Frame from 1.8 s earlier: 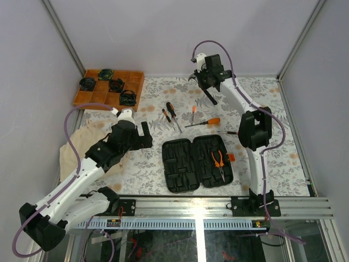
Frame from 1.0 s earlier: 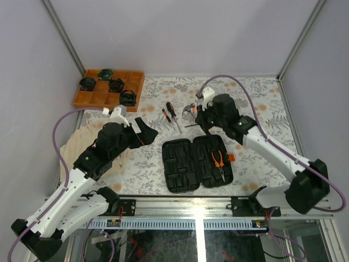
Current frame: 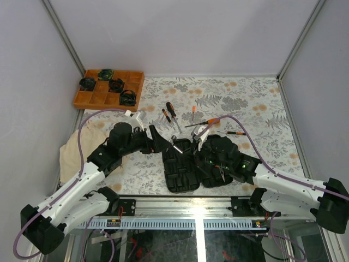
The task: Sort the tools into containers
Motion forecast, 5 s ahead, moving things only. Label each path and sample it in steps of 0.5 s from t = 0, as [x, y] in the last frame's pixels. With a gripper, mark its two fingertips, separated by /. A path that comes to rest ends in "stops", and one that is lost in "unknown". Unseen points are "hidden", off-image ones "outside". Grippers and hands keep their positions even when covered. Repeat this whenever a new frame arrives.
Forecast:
claw hammer with black handle: [185, 154] [183, 155] [183, 156] [183, 155] [178, 140] [178, 134] [178, 134] [178, 133] [177, 132] [175, 132] [177, 135]
robot's left gripper: [161, 144]/[171, 143] [169, 143]/[174, 143] [172, 143]/[172, 143] [169, 141]/[170, 141] [160, 128]/[161, 129] [161, 128]/[162, 129] [160, 128]/[161, 129] [160, 127]/[161, 129] [159, 128]/[160, 130] [156, 132]/[158, 133] [152, 130]/[160, 141]
robot's right gripper: [182, 153]/[182, 153] [181, 155]/[181, 154] [181, 155]/[182, 154] [186, 145]/[195, 136] [192, 133]/[203, 133] [186, 125]/[193, 131] [181, 121]/[183, 131] [184, 123]/[186, 133] [177, 124]/[178, 135] [177, 122]/[176, 125] [179, 128]/[179, 130]

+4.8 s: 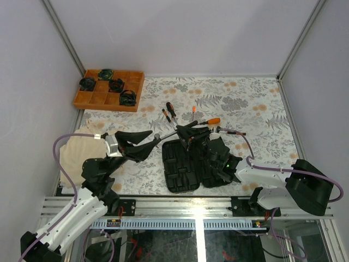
claw hammer with black handle: [175, 133] [183, 137] [194, 139] [202, 138] [207, 139] [204, 142] [194, 146] [188, 150] [187, 152] [190, 147] [196, 146]
robot's left gripper: [154, 131]/[158, 139] [148, 126]/[157, 137] [154, 128]/[162, 132] [160, 136]/[170, 139] [152, 134]/[166, 135] [160, 139]/[173, 142] [178, 149]/[186, 157] [183, 153]/[187, 162] [189, 159]/[190, 162] [190, 152]/[190, 152] [195, 153]/[196, 153]
robot's right gripper: [177, 126]/[177, 128] [184, 132]/[186, 134] [193, 134]/[196, 133] [201, 131]/[203, 130] [206, 132]/[209, 131] [203, 134]/[206, 133] [190, 139]/[192, 137] [185, 143]/[185, 141] [182, 146]/[182, 144] [187, 140]/[190, 135] [192, 130]/[201, 127]

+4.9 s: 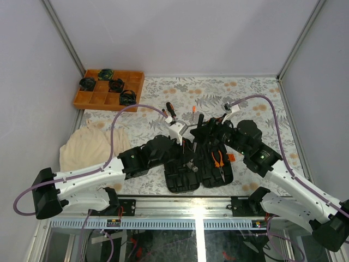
claw hammer with black handle: [195, 146] [198, 147] [196, 152] [194, 153] [194, 150] [194, 147] [196, 151] [192, 159] [190, 161] [187, 158] [184, 154]
robot's left gripper: [195, 153]/[196, 153] [195, 153]/[196, 154] [190, 153]/[197, 161] [196, 158]/[199, 161] [196, 157]/[197, 158] [198, 152]/[198, 152] [191, 151]/[201, 156] [189, 151]/[197, 157] [190, 150]/[193, 152] [189, 150]/[190, 150] [181, 144]/[182, 144]
robot's right gripper: [191, 130]/[200, 127] [195, 129]/[196, 129] [191, 138]/[192, 137] [186, 141]/[186, 139] [189, 138]/[192, 133] [192, 130]/[195, 129] [194, 135]/[194, 135] [188, 143]/[188, 142] [185, 145]/[186, 144] [187, 141]/[191, 137] [196, 137]/[202, 134]

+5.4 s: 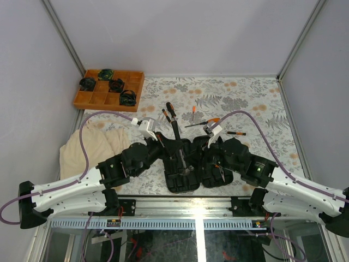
claw hammer with black handle: [181, 151] [179, 150] [178, 150] [197, 152] [209, 154] [212, 160] [211, 163] stops
robot's left gripper: [180, 141]/[181, 141] [179, 141]/[179, 141] [177, 140]/[179, 140] [168, 140]/[179, 140] [161, 150]/[172, 148] [161, 155]/[172, 153] [161, 157]/[172, 155] [161, 158]/[173, 155] [161, 158]/[173, 156] [161, 158]/[173, 156] [162, 161]/[172, 160]
robot's right gripper: [184, 158]/[190, 153] [180, 158]/[184, 156] [180, 157]/[180, 157] [197, 159]/[197, 159] [211, 161]/[211, 161] [210, 167]/[210, 167] [211, 170]/[211, 170] [210, 171]/[210, 171] [209, 172]/[213, 171] [213, 168]/[216, 168] [215, 169]/[215, 168]

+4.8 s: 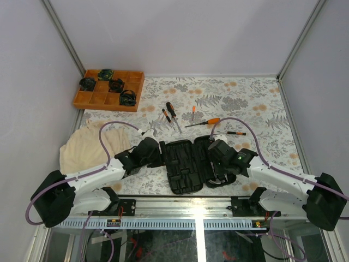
robot's left gripper: [162, 160]/[172, 159] [164, 162]/[172, 160] [165, 163]/[169, 162] [166, 162]/[169, 161] [167, 161]/[169, 161] [167, 161]/[170, 160] [167, 160]/[170, 160] [166, 159]/[169, 159] [162, 155]/[166, 155] [156, 148]/[164, 147] [149, 146]/[159, 145]
robot's right gripper: [215, 169]/[216, 169] [212, 165]/[212, 165] [212, 162]/[212, 162] [211, 162]/[212, 162] [212, 163]/[212, 163] [212, 162]/[212, 162] [211, 164]/[211, 164] [211, 163]/[211, 163] [210, 149]/[215, 147] [224, 143]/[232, 143] [226, 136]/[237, 137]

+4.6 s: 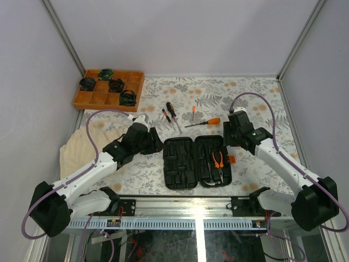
large orange-handled screwdriver: [205, 123] [205, 123] [205, 123] [205, 123] [205, 123] [205, 123] [205, 123] [205, 123] [206, 124] [206, 124] [207, 114]
robot's left gripper: [155, 146]/[163, 145] [148, 147]/[157, 146] [144, 146]/[154, 145] [139, 143]/[149, 142] stops
robot's right gripper: [225, 141]/[234, 140] [226, 135]/[237, 136] [221, 129]/[234, 130] [216, 125]/[228, 125] [212, 119]/[223, 122] [212, 114]/[221, 122] [211, 111]/[219, 120] [209, 116]/[216, 125] [210, 119]/[216, 125] [212, 119]/[215, 123] [213, 106]/[217, 109]

